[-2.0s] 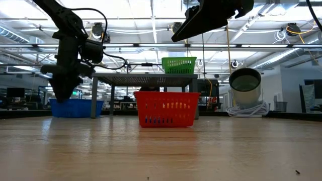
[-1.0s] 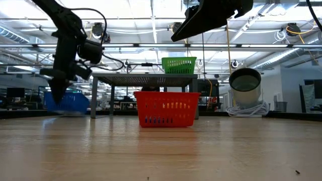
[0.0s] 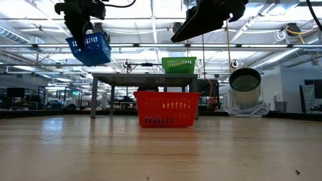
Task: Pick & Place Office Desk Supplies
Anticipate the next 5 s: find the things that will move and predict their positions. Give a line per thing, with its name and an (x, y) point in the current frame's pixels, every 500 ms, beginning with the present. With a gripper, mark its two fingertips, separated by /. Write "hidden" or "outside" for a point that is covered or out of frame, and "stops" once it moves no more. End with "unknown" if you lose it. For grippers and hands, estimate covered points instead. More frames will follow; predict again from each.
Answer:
blue plastic basket: (90, 49) (102, 58) (108, 60) (112, 59) (112, 61) stops
robot's left gripper: (81, 48)/(81, 48) (93, 58)/(93, 58) (100, 61)/(100, 61) (106, 61)/(105, 61) (106, 61)/(105, 61) (106, 61)/(105, 60) (116, 41)/(114, 39) (131, 26)/(130, 23) (123, 29)/(120, 27) (122, 30)/(120, 27) (118, 30)/(116, 28)
robot's right gripper: (176, 43)/(173, 44) (176, 44)/(174, 45) (176, 45)/(174, 45) (176, 45)/(174, 45) (176, 45)/(174, 45) (176, 44)/(174, 45) (173, 43)/(173, 42) (182, 27)/(182, 28) (187, 47)/(186, 49) (186, 53)/(186, 54) (185, 24)/(178, 32)

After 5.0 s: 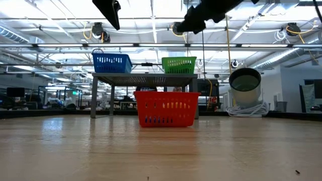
red plastic basket: (167, 109) (167, 109) (167, 109) (167, 109) (167, 109) (167, 109) (168, 106) (169, 100) (171, 95) (176, 19) (160, 12)
robot's left gripper: (118, 30)/(116, 28) (109, 31)/(106, 28) (108, 30)/(105, 27) (108, 30)/(105, 27) (106, 31)/(103, 28) (106, 31)/(103, 28) (106, 31)/(103, 28) (106, 31)/(103, 28) (104, 31)/(102, 28) (104, 31)/(102, 29) (101, 23)/(98, 19)
robot's right gripper: (185, 24)/(178, 32) (173, 62)/(167, 68) (173, 86)/(167, 92) (168, 85)/(163, 90) (170, 92)/(166, 95) (171, 94)/(167, 96) (171, 100)/(167, 103) (172, 109)/(168, 109) (169, 106)/(169, 106) (170, 13)/(170, 13) (151, 5)/(151, 5)

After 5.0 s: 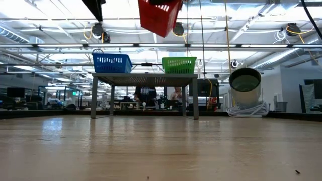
red plastic basket: (160, 12) (152, 33) (150, 36) (149, 38) (146, 38) (147, 45) (149, 49) (148, 49) (148, 53) (150, 53) (153, 52)
robot's left gripper: (101, 23)/(98, 19) outside (91, 6)/outside (95, 9)/(90, 1) stops
robot's right gripper: (151, 5)/(151, 5) (144, 26)/(144, 26) (144, 31)/(144, 31) (141, 31)/(141, 31) (138, 38)/(138, 38) (140, 42)/(140, 42) (141, 46)/(141, 46) (141, 46)/(141, 46) (140, 48)/(140, 48) (141, 54)/(141, 54) (147, 51)/(147, 51)

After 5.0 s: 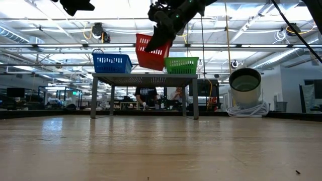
red plastic basket: (153, 52) (153, 53) (152, 54) (150, 53) (147, 54) (146, 57) (146, 62) (146, 64) (147, 65) stops
robot's right gripper: (147, 51)/(147, 51) (148, 51)/(148, 51) (147, 55)/(147, 55) (142, 50)/(142, 50) (141, 49)/(141, 49) (140, 56)/(140, 56) (140, 56)/(141, 57) (140, 57)/(143, 59) (142, 58)/(144, 59) (143, 59)/(145, 59) (138, 50)/(140, 51)

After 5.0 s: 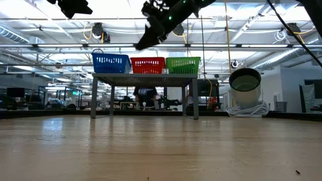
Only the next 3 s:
robot's left gripper: (92, 13)/(88, 5) (97, 4)/outside (75, 1)/outside (71, 44)/(63, 36) (69, 57)/(60, 49) stops
robot's right gripper: (138, 50)/(140, 51) (145, 6)/(145, 14) (210, 30)/(208, 38) (233, 52)/(229, 61) (238, 62)/(233, 71) (243, 74)/(239, 83) (243, 73)/(239, 83)

